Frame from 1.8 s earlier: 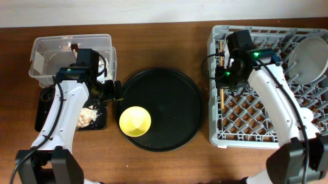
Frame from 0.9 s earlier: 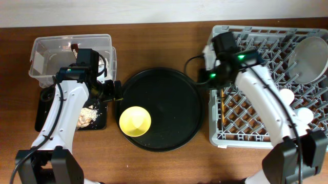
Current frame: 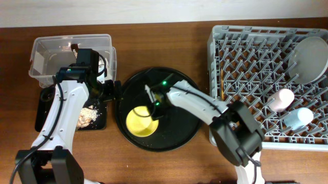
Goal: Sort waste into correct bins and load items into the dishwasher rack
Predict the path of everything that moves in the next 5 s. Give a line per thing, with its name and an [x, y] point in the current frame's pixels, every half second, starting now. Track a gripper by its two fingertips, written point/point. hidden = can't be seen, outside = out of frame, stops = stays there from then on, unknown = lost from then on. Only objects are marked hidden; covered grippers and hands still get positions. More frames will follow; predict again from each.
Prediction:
yellow bowl: [142, 121] [222, 65] [273, 48] [268, 51] [261, 50] [254, 49] [250, 49] stops
robot's left gripper: [97, 102]/[121, 96] [97, 102]/[121, 96] [97, 102]/[121, 96] [97, 102]/[121, 96] [97, 102]/[121, 96] [97, 101]/[121, 96] [97, 102]/[121, 96] [99, 93]/[124, 89] [104, 111]/[129, 112] [101, 110]/[127, 111] [101, 107]/[127, 109]
robot's right gripper: [156, 117]/[156, 117] [240, 62]/[240, 62] [290, 51]/[290, 51] [275, 58]/[275, 58] [264, 59]/[264, 59] [246, 76]/[246, 76] [234, 83]/[234, 83] [224, 74]/[240, 76] [222, 91]/[243, 92] [224, 98]/[246, 99] [224, 98]/[246, 99]

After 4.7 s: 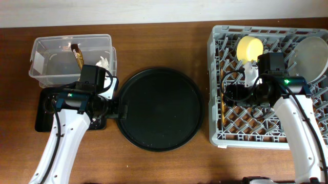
robot's left gripper: [101, 109]/[127, 110] [101, 107]/[128, 108] [101, 106]/[128, 107] [102, 106]/[128, 107] [102, 106]/[128, 107] [102, 105]/[128, 107] [94, 117]/[122, 120] [93, 120]/[121, 124] stops
robot's right gripper: [224, 98]/[246, 99] [224, 98]/[246, 99] [224, 98]/[246, 99] [224, 98]/[246, 99] [224, 98]/[246, 99] [224, 102]/[248, 103] [232, 111]/[260, 110] [230, 115]/[256, 114] [240, 114]/[269, 115] [240, 105]/[270, 103] [231, 112]/[258, 110]

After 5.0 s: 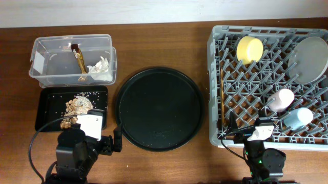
robot's left gripper: [93, 121]/[122, 125] [93, 121]/[122, 125] [93, 120]/[122, 123] [93, 117]/[119, 119] stops

